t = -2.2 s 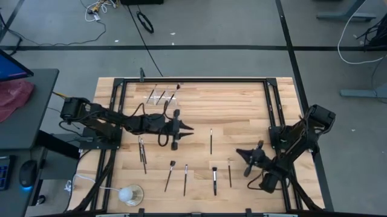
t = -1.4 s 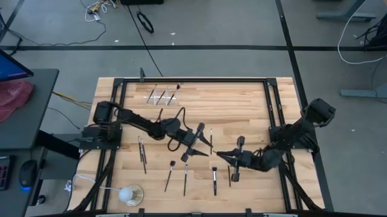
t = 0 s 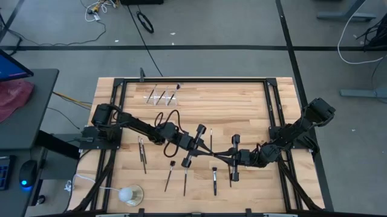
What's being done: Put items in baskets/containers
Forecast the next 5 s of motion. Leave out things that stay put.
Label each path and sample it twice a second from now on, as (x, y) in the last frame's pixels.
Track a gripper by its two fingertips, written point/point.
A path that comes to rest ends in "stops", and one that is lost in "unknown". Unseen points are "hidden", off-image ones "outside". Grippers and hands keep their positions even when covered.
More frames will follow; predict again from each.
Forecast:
thin black makeup brush: (223, 156) (204, 134) (159, 93) (151, 92) stops
robot's left gripper: (213, 155)/(213, 155) (204, 131)/(204, 132) (163, 86)/(164, 86) (156, 80)/(156, 80) (154, 88)/(154, 88) (152, 88)/(155, 90) (152, 84)/(157, 88) (166, 132)/(168, 135) (143, 147)/(143, 147) (133, 144)/(140, 146) (136, 141)/(141, 142)
robot's right gripper: (214, 155)/(214, 154) (223, 141)/(225, 137) (218, 144)/(220, 139) (217, 146)/(218, 141) (216, 147)/(218, 142) (216, 145)/(217, 140) (215, 145)/(217, 140) (212, 138)/(214, 134) (206, 138)/(206, 133) stops

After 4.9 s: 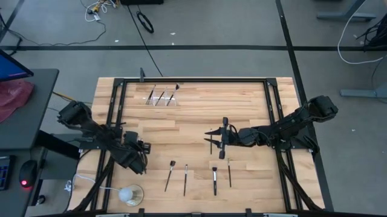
white-tipped black makeup brush: (140, 149) (140, 149) (140, 149) (140, 149) (139, 148) (138, 146) (137, 145) (137, 145) (138, 145) (141, 137) (147, 133)
robot's left gripper: (136, 141)/(141, 141) (136, 139)/(139, 139) (135, 138)/(137, 139) (136, 138)/(137, 138) (140, 134)/(140, 134) (137, 134)/(140, 136) (133, 138)/(139, 140) (132, 140)/(136, 141) (137, 139)/(139, 140) (143, 132)/(144, 132) (152, 127)/(153, 127)

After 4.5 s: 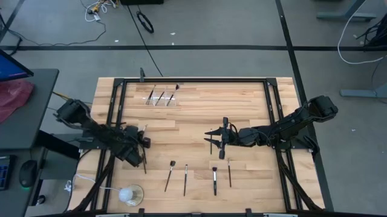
white-tipped black makeup brush: (141, 137) (147, 133) (150, 131) (151, 130) (155, 131) (165, 133) (174, 134) (178, 137) (180, 140) (186, 139) (187, 136)
robot's left gripper: (143, 132)/(144, 132) (152, 127)/(153, 127) (153, 126)/(156, 128) (155, 127)/(155, 127) (158, 128)/(159, 128) (165, 127)/(165, 127) (181, 132)/(182, 133) (188, 139)/(188, 139) (188, 139)/(188, 139) (187, 136)/(187, 141) (188, 131)/(190, 138)
robot's right gripper: (204, 138)/(205, 134) (204, 138)/(205, 134) (204, 138)/(205, 134) (204, 138)/(205, 134) (204, 139)/(205, 134) (204, 139)/(205, 134) (198, 143)/(198, 137) (194, 142)/(193, 133) (190, 141)/(190, 137) (191, 137)/(191, 137) (191, 135)/(191, 135)

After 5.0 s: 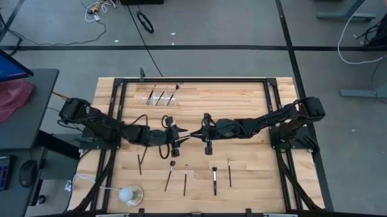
white-tipped black makeup brush: (187, 136) (186, 135) (184, 134) (174, 119) (166, 99) (168, 92) (169, 95) (169, 94) (171, 95) stops
robot's left gripper: (188, 131)/(190, 138) (190, 133)/(191, 134) (191, 133)/(191, 133) (185, 123)/(185, 123) (165, 86)/(165, 86) (172, 86)/(172, 86) (173, 89)/(173, 90) (171, 90)/(174, 92) (174, 88)/(176, 90) (181, 115)/(182, 117) (181, 119)/(182, 121)
robot's right gripper: (191, 135)/(191, 135) (191, 134)/(191, 134) (190, 136)/(190, 133) (202, 132)/(202, 126) (211, 137)/(211, 132) (210, 135)/(211, 130) (210, 135)/(211, 130) (210, 135)/(211, 130) (211, 135)/(211, 130) (214, 151)/(216, 140) (209, 144)/(215, 136)

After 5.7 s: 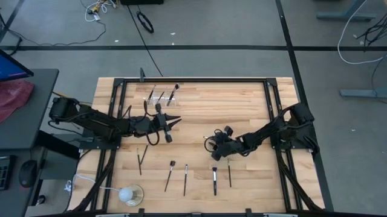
black brush with silver ferrule: (215, 141) (216, 140) (216, 140) (212, 133) (205, 141) (200, 143) (200, 145) (195, 138) (183, 120) (171, 101) (163, 91)
robot's left gripper: (181, 116)/(182, 119) (181, 116)/(182, 119) (181, 117)/(182, 119) (183, 121)/(183, 123) (186, 134)/(184, 143) (193, 140)/(191, 151) (194, 147)/(193, 150) (194, 138)/(194, 138) (171, 92)/(171, 93) (168, 86)/(168, 87) (167, 91)/(167, 92)
robot's right gripper: (212, 143)/(214, 138) (213, 142)/(214, 139) (213, 138)/(214, 138) (206, 132)/(206, 131) (198, 141)/(198, 140) (193, 143)/(193, 143) (194, 146)/(193, 146) (199, 142)/(198, 138) (205, 136)/(204, 131) stops

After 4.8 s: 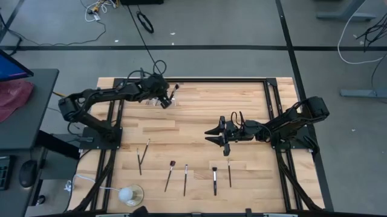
slender dark makeup brush: (230, 173) (230, 173) (230, 173) (230, 173) (231, 172) (235, 170) (237, 169) (233, 163) (221, 151) (216, 145) (213, 142)
robot's left gripper: (167, 91)/(167, 92) (165, 89)/(167, 91) (168, 79)/(171, 84) (187, 118)/(188, 122) (188, 119)/(189, 124) (188, 119)/(189, 123) (188, 119)/(189, 123) (188, 119)/(189, 123) (188, 119)/(189, 123) (191, 129)/(191, 133) (201, 136)/(200, 141)
robot's right gripper: (205, 138)/(205, 133) (205, 138)/(205, 133) (205, 140)/(205, 135) (216, 162)/(216, 155) (228, 166)/(232, 158) (229, 166)/(232, 160) (231, 161)/(232, 158) (229, 155)/(229, 155) (214, 144)/(214, 144) (205, 136)/(205, 136) (208, 136)/(208, 136)

